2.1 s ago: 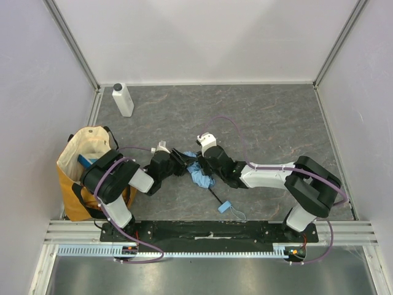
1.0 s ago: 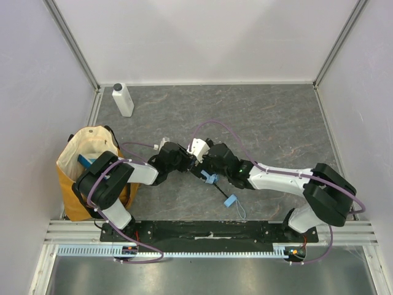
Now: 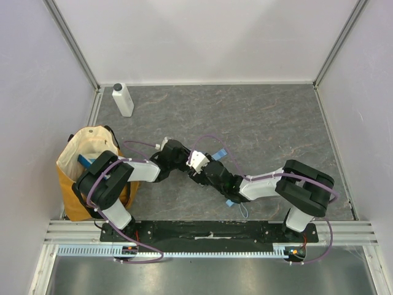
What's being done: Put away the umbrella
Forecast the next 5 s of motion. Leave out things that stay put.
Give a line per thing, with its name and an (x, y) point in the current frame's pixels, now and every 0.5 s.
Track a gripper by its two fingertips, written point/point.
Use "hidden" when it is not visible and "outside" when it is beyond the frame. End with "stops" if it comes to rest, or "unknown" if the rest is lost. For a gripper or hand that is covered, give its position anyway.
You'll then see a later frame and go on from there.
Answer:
robot's right gripper: (196, 172)/(205, 161) (199, 168)/(209, 160) (200, 169)/(205, 164) (199, 169)/(204, 165) (196, 169)/(199, 166) (197, 168)/(199, 167) (198, 168)/(199, 169) stops

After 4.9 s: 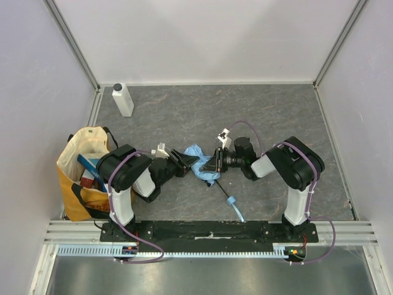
light blue folding umbrella: (208, 171) (208, 173) (214, 168) (219, 166) (221, 165) (220, 168) (219, 169) (218, 163) (220, 152) (217, 155) (219, 145)
robot's left gripper: (195, 164)/(199, 158) (194, 167)/(198, 159) (193, 172)/(198, 163) (201, 160)/(206, 152) (205, 156)/(211, 148) (206, 151)/(211, 144) (208, 148)/(210, 144) (210, 140)/(212, 137) (214, 128)/(215, 126) (212, 132)/(213, 130) (208, 126)/(209, 124)
robot's right gripper: (201, 170)/(202, 170) (200, 171)/(202, 171) (207, 167)/(210, 166) (213, 163)/(216, 161) (213, 163)/(215, 161) (210, 167)/(212, 165) (210, 167)/(212, 166) (213, 159)/(228, 156) (248, 138)/(263, 143) (233, 149)/(245, 144) (221, 154)/(231, 154)

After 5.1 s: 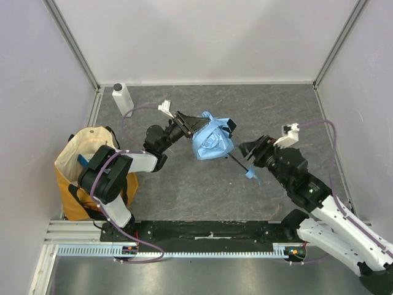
light blue folding umbrella: (219, 142) (219, 125) (220, 119) (221, 118) (220, 113) (221, 110) (223, 112) (226, 116) (226, 131) (215, 162) (210, 171)
robot's left gripper: (208, 121)/(209, 118) (208, 100)/(207, 100) (211, 93)/(210, 93) (211, 93)/(210, 92) (205, 80)/(201, 79) (205, 76)/(200, 76) (210, 79)/(204, 79) (212, 80)/(206, 80) (217, 96)/(210, 93) (219, 130)/(215, 127) (213, 141)/(210, 143)
robot's right gripper: (238, 143)/(249, 147) (246, 141)/(250, 151) (204, 134)/(201, 143) (197, 134)/(193, 146) (198, 122)/(193, 131) (189, 131)/(184, 137) (189, 131)/(185, 134) (188, 133)/(188, 133) (214, 121)/(214, 121) (224, 130)/(224, 130) (226, 142)/(226, 142)

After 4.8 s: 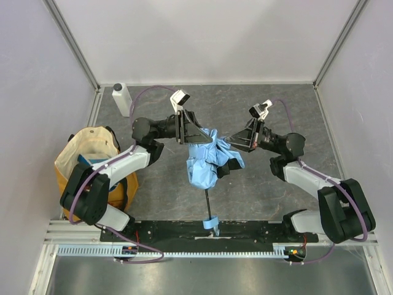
light blue folding umbrella: (211, 170) (209, 173) (208, 167) (201, 167) (199, 175) (197, 179) (196, 181) (196, 182) (196, 182) (197, 177) (198, 173)
robot's left gripper: (215, 139)/(212, 139) (211, 145)/(209, 149) (208, 139)/(210, 143) (201, 140)/(204, 141) (203, 152)/(203, 156) (202, 157)/(199, 163) (201, 158)/(198, 164) (200, 159)/(197, 165) (200, 159)/(197, 165) (201, 151)/(200, 157) (199, 144)/(202, 148)
robot's right gripper: (224, 138)/(224, 138) (229, 146)/(229, 146) (229, 145)/(229, 145) (218, 141)/(218, 141) (226, 147)/(229, 141) (221, 161)/(221, 151) (217, 156)/(216, 149) (213, 155)/(213, 154) (212, 157)/(212, 157) (215, 156)/(215, 156) (203, 155)/(203, 155)

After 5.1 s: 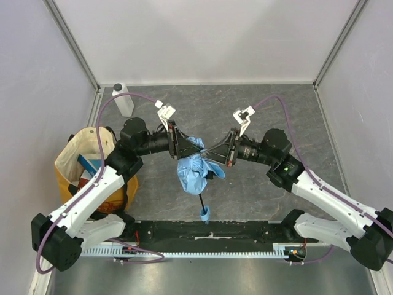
light blue folding umbrella: (198, 173) (190, 182) (196, 182) (213, 176) (213, 177) (211, 177) (213, 177) (213, 175) (212, 176) (209, 176) (207, 160)
robot's left gripper: (200, 144)/(203, 148) (191, 149)/(198, 150) (189, 151)/(196, 149) (201, 151)/(206, 146) (197, 155)/(202, 150) (196, 154)/(200, 149) (197, 154)/(201, 148) (203, 147)/(207, 143) (208, 147)/(211, 147) (212, 141)/(216, 143) (216, 123)/(221, 131)
robot's right gripper: (201, 155)/(201, 155) (186, 169)/(186, 169) (191, 166)/(191, 166) (205, 159)/(205, 159) (202, 162)/(202, 162) (192, 169)/(194, 168) (186, 177)/(189, 174) (204, 166)/(210, 161) (215, 162)/(224, 156) (211, 172)/(213, 170) (221, 152)/(231, 148)

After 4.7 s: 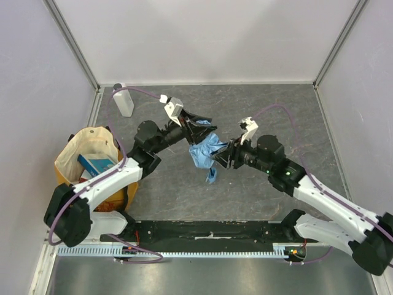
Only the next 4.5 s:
light blue folding umbrella: (206, 151) (207, 168) (208, 176) (210, 175) (211, 173) (208, 173) (204, 173) (206, 167) (228, 139) (249, 107)
robot's left gripper: (212, 120)/(217, 126) (219, 137)/(224, 144) (218, 154)/(223, 161) (214, 149)/(222, 155) (190, 142)/(202, 144) (183, 162)/(191, 163) (181, 159)/(188, 161) (175, 139)/(185, 146) stops
robot's right gripper: (212, 156)/(220, 152) (223, 157)/(232, 153) (225, 169)/(235, 165) (226, 175)/(238, 169) (212, 176)/(224, 172) (195, 175)/(202, 172) (195, 171)/(212, 165) (194, 170)/(211, 167) (227, 140)/(241, 139) (247, 109)/(260, 105)

